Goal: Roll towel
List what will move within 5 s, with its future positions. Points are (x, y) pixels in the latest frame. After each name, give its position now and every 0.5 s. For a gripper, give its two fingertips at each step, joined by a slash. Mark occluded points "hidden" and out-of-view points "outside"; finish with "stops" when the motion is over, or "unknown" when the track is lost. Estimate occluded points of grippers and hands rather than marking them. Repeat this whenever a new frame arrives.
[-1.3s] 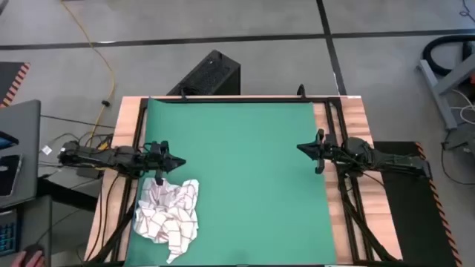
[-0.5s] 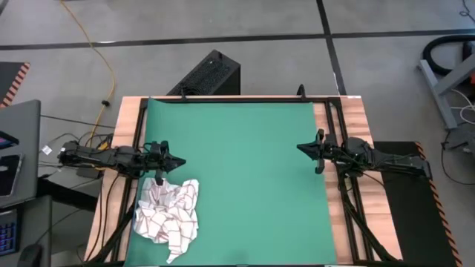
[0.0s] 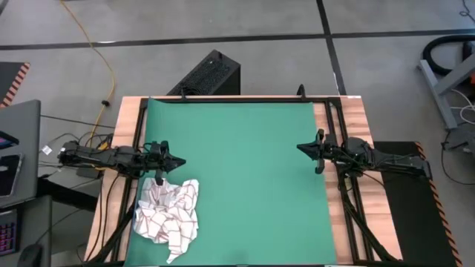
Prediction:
white checkered towel: (168, 214) (168, 214) (168, 214) (168, 214) (168, 214) (168, 214) (168, 214) (168, 214) (174, 209) (182, 203) (199, 186)
robot's left gripper: (185, 162)/(185, 162) (185, 157)/(185, 157) (183, 144)/(183, 144) (179, 137)/(179, 137) (175, 133)/(175, 133) (180, 149)/(179, 153) (166, 210)/(163, 215) (164, 209)/(162, 214) (162, 216)/(160, 219) (183, 201)/(183, 201) (202, 152)/(202, 152)
robot's right gripper: (296, 147)/(296, 147) (296, 147)/(296, 147) (296, 147)/(296, 146) (296, 145)/(297, 144) (306, 136)/(305, 136) (312, 128)/(311, 123) (303, 132)/(303, 125) (302, 132)/(302, 126) (302, 133)/(302, 126) (297, 135)/(297, 129) (285, 141)/(284, 134)

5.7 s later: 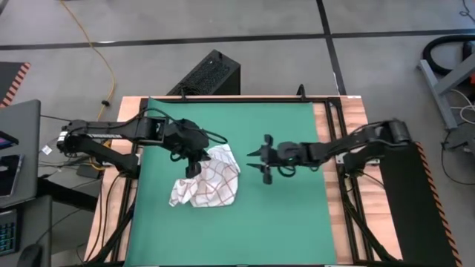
white checkered towel: (209, 178) (209, 178) (210, 175) (210, 171) (210, 167) (218, 145) (218, 147) stops
robot's left gripper: (211, 157)/(211, 157) (211, 155)/(211, 155) (211, 158)/(211, 158) (195, 162)/(195, 162) (183, 152)/(183, 152) (177, 136)/(177, 136) (169, 122)/(169, 122) (166, 124)/(166, 124) stops
robot's right gripper: (246, 165)/(247, 155) (230, 167)/(232, 158) (233, 163)/(233, 162) (234, 159)/(234, 159) (236, 147)/(236, 146) (252, 116)/(252, 116) (279, 128)/(280, 126) (275, 148)/(278, 141) (259, 168)/(259, 160) (258, 165)/(259, 157) (257, 159)/(258, 154)

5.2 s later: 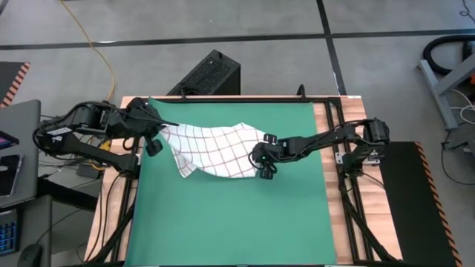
white checkered towel: (217, 150) (221, 128) (225, 105) (231, 98) (236, 107) (235, 148) (237, 154) (237, 156) (237, 157) stops
robot's left gripper: (166, 125)/(166, 125) (168, 118)/(168, 118) (161, 72)/(161, 72) (139, 36)/(139, 36) (166, 108)/(166, 108) (173, 167)/(173, 167) (175, 188)/(173, 192) (184, 189)/(182, 194) (213, 170)/(212, 172) (227, 183)/(227, 185) (231, 168)/(231, 170)
robot's right gripper: (257, 159)/(257, 157) (254, 125)/(254, 125) (294, 69)/(294, 69) (324, 36)/(324, 35) (307, 94)/(307, 94) (297, 155)/(297, 155) (296, 172)/(296, 172) (304, 188)/(304, 187) (312, 200)/(312, 199) (313, 211)/(312, 208) (316, 229)/(315, 222)

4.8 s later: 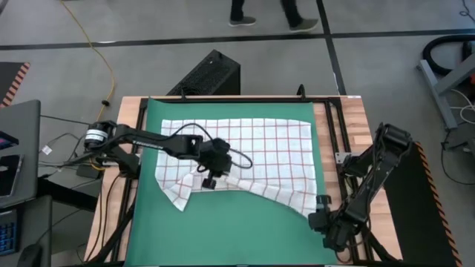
white checkered towel: (238, 159) (238, 161) (238, 161) (238, 161) (238, 161) (238, 160) (237, 156) (236, 153) (235, 150) (235, 147) (233, 142)
robot's left gripper: (230, 171)/(229, 174) (225, 178)/(224, 180) (229, 186)/(228, 188) (230, 188)/(228, 190) (230, 185)/(229, 187) (228, 187)/(228, 187) (236, 160)/(236, 160) (241, 138)/(241, 138) (238, 127)/(238, 127) (236, 122)/(236, 122) (228, 108)/(228, 108)
robot's right gripper: (316, 226)/(315, 220) (315, 229)/(314, 222) (315, 228)/(314, 221) (313, 227)/(313, 220) (312, 226)/(312, 219) (312, 226)/(312, 219) (297, 211)/(298, 206) (279, 192)/(282, 185) (266, 193)/(270, 188) (244, 189)/(246, 184) (229, 178)/(233, 174)

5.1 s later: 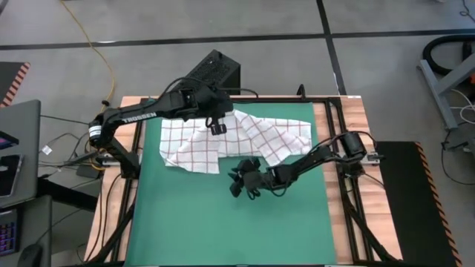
robot's right gripper: (227, 173)/(231, 169) (215, 170)/(219, 165) (218, 168)/(222, 164) (215, 170)/(219, 166) (218, 171)/(219, 169) (230, 177)/(230, 177) (261, 175)/(261, 175) (270, 173)/(270, 173) (267, 176)/(271, 171) (277, 176)/(282, 171) (269, 169)/(272, 163)

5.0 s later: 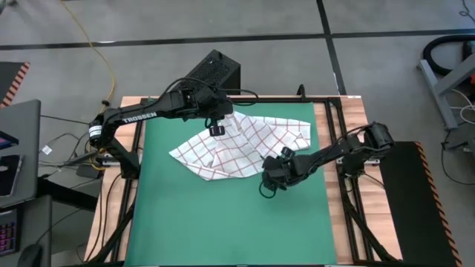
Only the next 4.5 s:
robot's right gripper: (269, 169)/(272, 163) (271, 168)/(274, 163) (267, 167)/(268, 162) (265, 169)/(267, 164) (267, 168)/(273, 159) (268, 165)/(272, 157) (268, 165)/(272, 157) (269, 161)/(269, 161) (261, 166)/(262, 164) (257, 170)/(261, 165)

